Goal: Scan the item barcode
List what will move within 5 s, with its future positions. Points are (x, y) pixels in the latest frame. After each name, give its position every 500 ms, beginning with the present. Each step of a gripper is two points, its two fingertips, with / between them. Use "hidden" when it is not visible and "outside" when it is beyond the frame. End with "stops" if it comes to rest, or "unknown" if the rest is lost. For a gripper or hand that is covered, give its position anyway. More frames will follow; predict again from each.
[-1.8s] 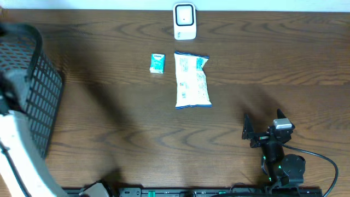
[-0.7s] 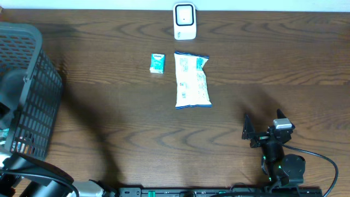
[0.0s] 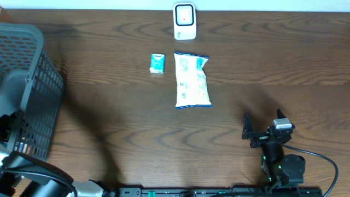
orange tissue pack: (23, 148) (23, 148) (25, 150) hidden hidden hidden hidden hidden (140, 69) (142, 75) (144, 82)
robot's left gripper: (2, 149)/(27, 129) (3, 159)/(23, 139) (17, 155)/(31, 140) (26, 154)/(35, 144) (4, 134)/(5, 132) outside outside (98, 36)/(100, 35) (146, 69)/(148, 68) (147, 74)/(149, 74) (142, 78)/(146, 78)

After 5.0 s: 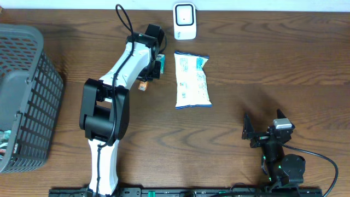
orange tissue pack: (144, 82) (146, 82) (149, 83) (157, 84) stops
robot's left gripper: (142, 78)/(145, 78) (140, 80)/(149, 81) (144, 80)/(153, 81) (150, 83)/(159, 83) (113, 32)/(128, 30) outside outside outside outside outside/(1, 129) outside

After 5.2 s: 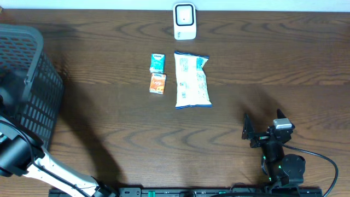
mint green soft packet: hidden (2, 141) hidden hidden hidden hidden hidden hidden (8, 28) (69, 25) (118, 34)
robot's left gripper: outside outside outside outside/(1, 127) outside outside outside outside outside (82, 18)/(84, 18) (131, 44)/(132, 44)

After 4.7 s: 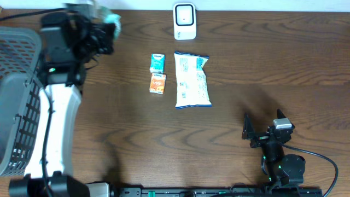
mint green soft packet: (110, 23) (123, 42) (133, 58) (131, 62) stops
robot's left gripper: (115, 27)/(116, 27) (134, 51)/(135, 52) (132, 62)/(134, 63) (120, 55)/(141, 64) (96, 12)/(127, 23) (16, 26)/(54, 14) outside outside outside (8, 167)/(9, 141) (2, 172)/(4, 144)

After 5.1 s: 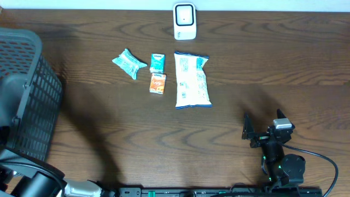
small dark green box with white ring: hidden hidden hidden hidden hidden hidden hidden (87, 27) (110, 54) (138, 86) (137, 90)
robot's left gripper: (1, 170)/(4, 143) (10, 170)/(15, 144) (15, 165)/(19, 142) (17, 160)/(21, 140) (18, 157)/(21, 140) (5, 142)/(6, 123) outside (65, 33)/(74, 21) (136, 69)/(151, 64) (128, 85)/(144, 84) (122, 87)/(146, 86)

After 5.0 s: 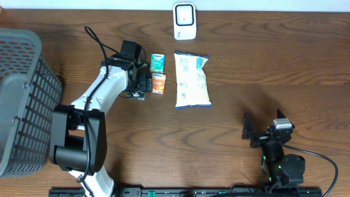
robot's left gripper: (122, 87)/(146, 86) (78, 65)/(106, 55) (74, 69)/(101, 58) stops
robot's right gripper: (246, 113)/(275, 110) (246, 113)/(275, 110) (246, 113)/(275, 110) (246, 113)/(275, 110) (246, 113)/(275, 109) (288, 123)/(331, 121) (295, 57)/(346, 51) (210, 28)/(231, 8) (186, 6)/(209, 1) (186, 52)/(207, 49) (195, 59)/(214, 59)

